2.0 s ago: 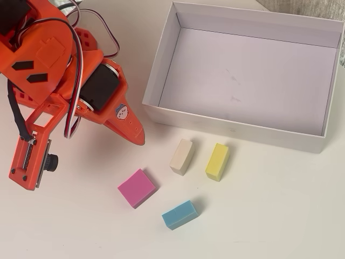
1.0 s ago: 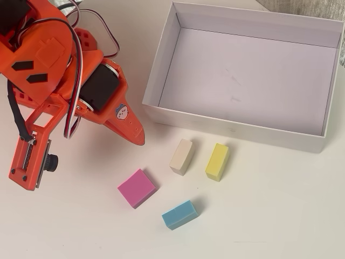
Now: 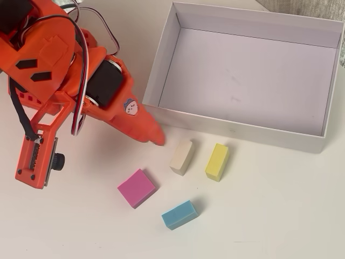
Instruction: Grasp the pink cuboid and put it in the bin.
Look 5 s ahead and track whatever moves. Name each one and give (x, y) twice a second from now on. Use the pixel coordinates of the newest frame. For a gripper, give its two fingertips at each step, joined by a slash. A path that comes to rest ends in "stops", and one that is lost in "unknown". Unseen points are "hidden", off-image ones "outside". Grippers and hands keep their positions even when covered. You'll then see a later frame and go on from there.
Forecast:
orange gripper: (163, 144)/(147, 141) (206, 82)/(185, 101) (256, 111)/(203, 103) (208, 161)/(164, 142) (168, 203)/(132, 175) (161, 210)/(127, 181) (163, 202)/(121, 180) (145, 198)/(106, 182) (149, 194)/(111, 180) (160, 197)/(119, 179) (161, 199)/(123, 181)

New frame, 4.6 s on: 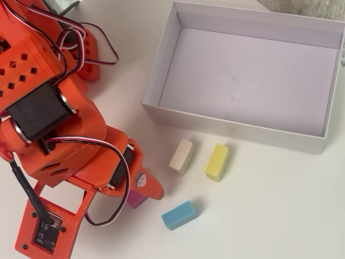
pink cuboid: (137, 188) (137, 188) (136, 188) (128, 189) (129, 185) (189, 113) (233, 67) (232, 83) (231, 100) (231, 103) (231, 103)
orange gripper: (162, 197)/(121, 179) (160, 199)/(123, 182) (154, 198)/(124, 183) (140, 199)/(119, 186) (145, 192)/(122, 185) (203, 110)/(181, 111) (225, 64)/(212, 80) (174, 99)/(179, 142) (122, 134)/(147, 204) (115, 189)/(118, 202) (115, 188)/(113, 186)

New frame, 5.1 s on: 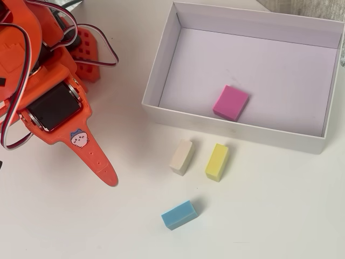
orange gripper: (115, 185)/(113, 182) (108, 172)/(107, 169) stops

